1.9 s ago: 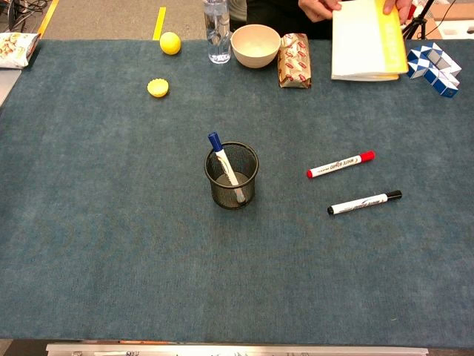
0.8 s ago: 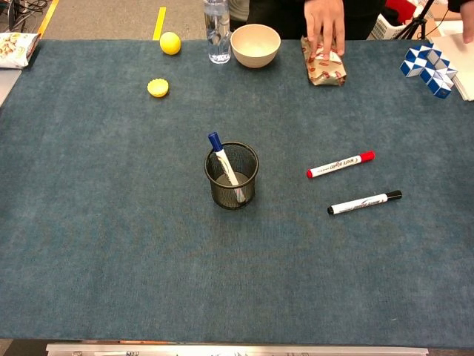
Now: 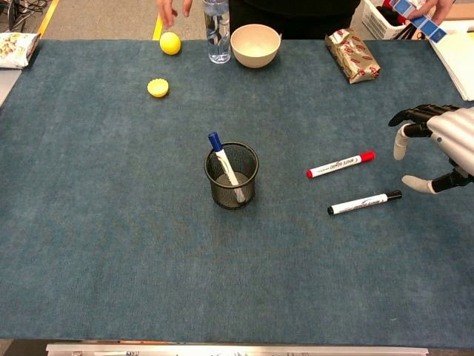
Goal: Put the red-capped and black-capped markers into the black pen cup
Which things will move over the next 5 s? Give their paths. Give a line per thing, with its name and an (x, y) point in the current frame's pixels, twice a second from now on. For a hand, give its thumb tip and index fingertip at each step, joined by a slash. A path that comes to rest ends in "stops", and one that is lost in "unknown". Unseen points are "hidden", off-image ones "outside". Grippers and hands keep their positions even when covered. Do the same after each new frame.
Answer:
black-capped marker: (364, 202) (364, 202) (364, 202) (364, 202) (364, 202) (364, 202) (364, 202) (364, 202) (364, 202) (366, 205) (360, 194)
yellow ball: (170, 43) (162, 71) (149, 49) (145, 42) stops
small yellow fluted cup: (158, 88) (160, 86) (151, 57) (147, 50) stops
five-fingered robot hand: (404, 179)/(398, 157) (391, 194)/(385, 174) (381, 200)/(374, 186) (373, 205)/(366, 192) (368, 208)/(360, 194) (363, 209)/(354, 195) (358, 210)/(348, 195) (356, 213)/(344, 195) (356, 214)/(347, 199) (357, 214)/(351, 202) (351, 203)/(346, 191)
human hand on the left: (186, 15)/(170, 24) (168, 58)/(163, 79) (158, 42)/(147, 65) (124, 10)/(120, 23) outside outside outside outside outside outside outside

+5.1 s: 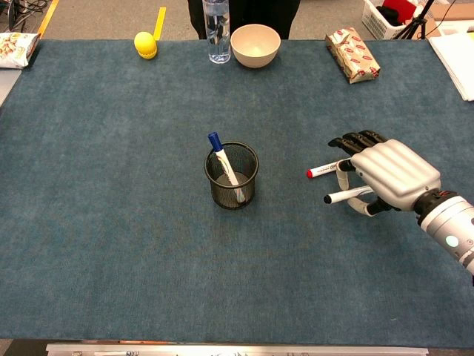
black-capped marker: (358, 191) (333, 136) (266, 108) (212, 129) (204, 154) (209, 165) (214, 164) stops
five-fingered robot hand: (350, 200)/(345, 188) (325, 145)/(321, 130) (261, 116)/(256, 100) (207, 137)/(204, 119) (201, 162)/(197, 145) (206, 171)/(199, 151) (227, 181)/(208, 114) (287, 170)/(267, 106) (340, 171)/(324, 135) (343, 174)/(332, 151) (341, 174)/(333, 156)

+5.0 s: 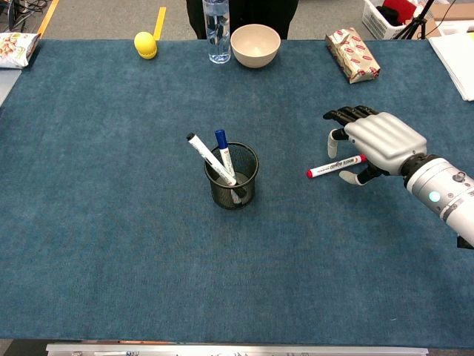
red-capped marker: (341, 165) (341, 165) (341, 165) (341, 165) (340, 165) (321, 143) (274, 97) (217, 125) (212, 154) (211, 163) (229, 182)
five-fingered robot hand: (341, 174)/(333, 156) (334, 175)/(325, 158) (327, 175)/(319, 161) (325, 176)/(318, 164) (324, 176)/(319, 166) (305, 150)/(301, 137) (263, 101)/(259, 85) (207, 130)/(201, 110) (203, 159)/(197, 142) (204, 173)/(199, 155) (218, 181)/(204, 130)

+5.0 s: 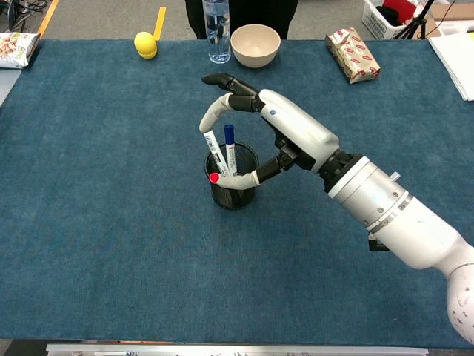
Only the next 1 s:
five-fingered robot hand: (218, 181)/(204, 130) (328, 127)/(320, 70) outside

